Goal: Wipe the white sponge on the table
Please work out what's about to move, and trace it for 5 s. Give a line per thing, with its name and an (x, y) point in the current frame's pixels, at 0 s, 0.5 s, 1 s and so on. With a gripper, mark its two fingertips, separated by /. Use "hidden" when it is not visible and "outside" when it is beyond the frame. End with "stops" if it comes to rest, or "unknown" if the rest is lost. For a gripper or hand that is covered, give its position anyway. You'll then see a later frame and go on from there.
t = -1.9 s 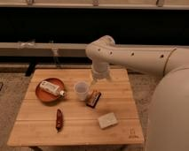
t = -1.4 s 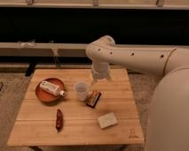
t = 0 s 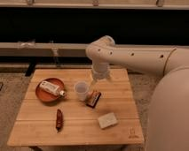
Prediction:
white sponge: (108, 121) (108, 121) (108, 121) (108, 121) (108, 121) (108, 121) (108, 121) (108, 121) (110, 120) (114, 116) (115, 111)
robot's right gripper: (89, 89)/(109, 83) (90, 89)/(110, 83) (97, 101)/(119, 98) (97, 111)/(118, 112) (101, 115)/(121, 118) (104, 115)/(123, 120) (102, 115)/(122, 119) (101, 117)/(119, 120) (108, 117)/(114, 118) (115, 113)/(116, 113) (117, 108)/(118, 108)

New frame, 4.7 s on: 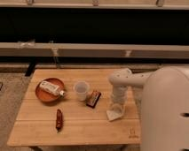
white sponge: (115, 113) (116, 110) (114, 107) (107, 104) (101, 104) (100, 110) (105, 115) (116, 113) (121, 110) (118, 106) (110, 99)
robot's right gripper: (116, 110)/(117, 111) (116, 107)/(118, 107) (115, 105)/(117, 105) (106, 98)/(107, 98) (99, 102)/(101, 102) (98, 107)/(99, 107) (105, 111)/(106, 111) (118, 109)/(119, 109) (121, 106)/(122, 106) (119, 102)/(120, 102) (109, 95)/(110, 95)

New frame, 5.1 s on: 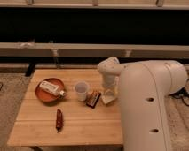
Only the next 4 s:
white sponge: (109, 98) (101, 104) (97, 110) (104, 116) (115, 112) (119, 105) (114, 98) (110, 96) (110, 96)
robot's right gripper: (108, 95)/(109, 95) (100, 100)/(101, 100) (96, 106)/(97, 106) (103, 111)/(104, 111) (113, 108)/(115, 108) (116, 101)/(120, 101) (107, 94)/(121, 94) (101, 94)/(118, 92) (101, 86)/(119, 83)

